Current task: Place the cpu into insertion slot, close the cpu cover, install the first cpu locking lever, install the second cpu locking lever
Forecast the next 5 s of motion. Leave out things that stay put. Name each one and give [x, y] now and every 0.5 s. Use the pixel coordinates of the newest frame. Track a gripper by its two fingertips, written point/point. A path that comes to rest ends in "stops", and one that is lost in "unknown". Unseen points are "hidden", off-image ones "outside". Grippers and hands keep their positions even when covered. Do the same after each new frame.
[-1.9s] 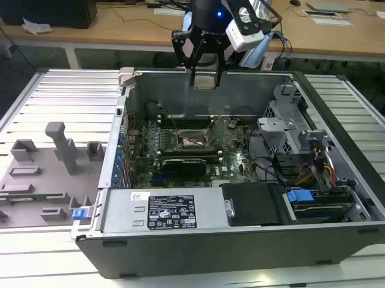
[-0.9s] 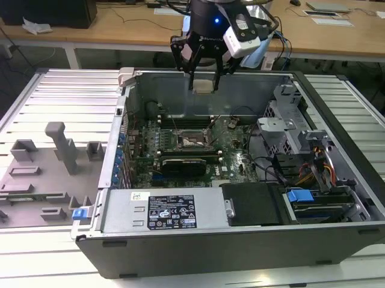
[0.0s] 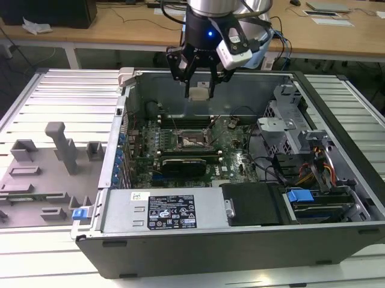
silver CPU chip: [199, 94] [198, 99] [197, 104] [195, 110] [195, 111] [196, 112] [196, 113] [196, 114] stops
gripper: [209, 96]/[189, 96] [208, 102]/[188, 101] [207, 107]/[188, 106] [205, 111]/[186, 111] [206, 113]/[187, 111] [206, 114]/[187, 111] [207, 116]/[188, 111] [207, 117]/[189, 111] [207, 119]/[191, 112] stops

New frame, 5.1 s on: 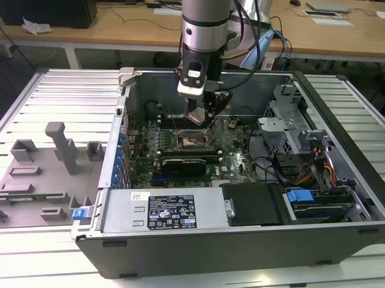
silver CPU chip: [197, 116] [198, 117] [198, 118] [199, 119] [199, 121] [199, 122] [199, 124] [200, 126] [199, 128] [198, 130] [197, 132]
gripper: [207, 122]/[194, 112] [207, 123]/[195, 112] [207, 124]/[196, 113] [206, 125]/[197, 113] [206, 127]/[199, 115] [205, 130]/[200, 117] [204, 132]/[201, 119] [203, 135]/[201, 122] [201, 137]/[200, 124] [200, 139]/[199, 127] [199, 140]/[198, 128]

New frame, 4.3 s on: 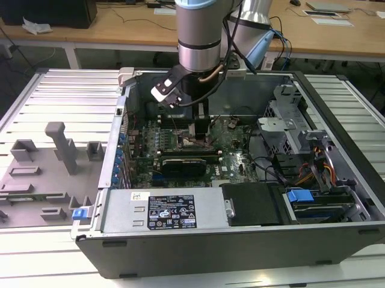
silver CPU chip: [198, 130] [197, 131] [196, 132] [196, 134] [194, 135] [194, 136] stops
gripper: [200, 138]/[199, 126] [199, 140]/[198, 128] [198, 140]/[197, 128] [197, 141]/[196, 129] [196, 142]/[194, 129] [195, 143]/[194, 131] [195, 145]/[193, 132] stops

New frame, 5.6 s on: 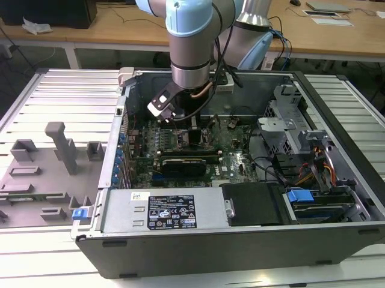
gripper: [194, 146]/[193, 132] [195, 146]/[193, 131] [195, 145]/[193, 131] [195, 144]/[193, 129] [195, 144]/[193, 129] [195, 142]/[194, 133] [194, 137]/[194, 137] [194, 138]/[194, 138] [195, 134]/[195, 134] [195, 129]/[195, 129] [196, 122]/[196, 122]

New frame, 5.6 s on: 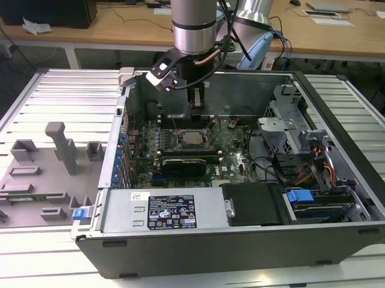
gripper: [196, 121]/[196, 120] [196, 121]/[196, 121] [196, 121]/[196, 121] [196, 120]/[196, 120] [197, 120]/[197, 120] [198, 118]/[198, 118] [206, 119]/[206, 118] [214, 119]/[214, 119] [221, 119]/[221, 119] [228, 119]/[228, 119] [229, 123]/[229, 122]

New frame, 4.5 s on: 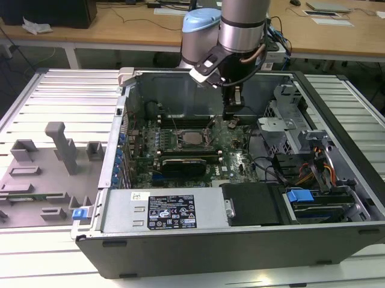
metal CPU socket cover: [212, 130] [212, 130] [212, 130] [211, 130] [211, 130] [210, 129] [209, 129] [208, 129] [205, 130] [200, 134] [195, 137]
gripper: [228, 119]/[228, 119] [229, 123]/[229, 122] [228, 123]/[228, 123] [227, 123]/[227, 122] [226, 123]/[226, 122] [223, 123]/[223, 122] [221, 123]/[221, 123] [218, 123]/[218, 123] [215, 123]/[215, 123] [213, 123]/[213, 123] [209, 124]/[209, 123]

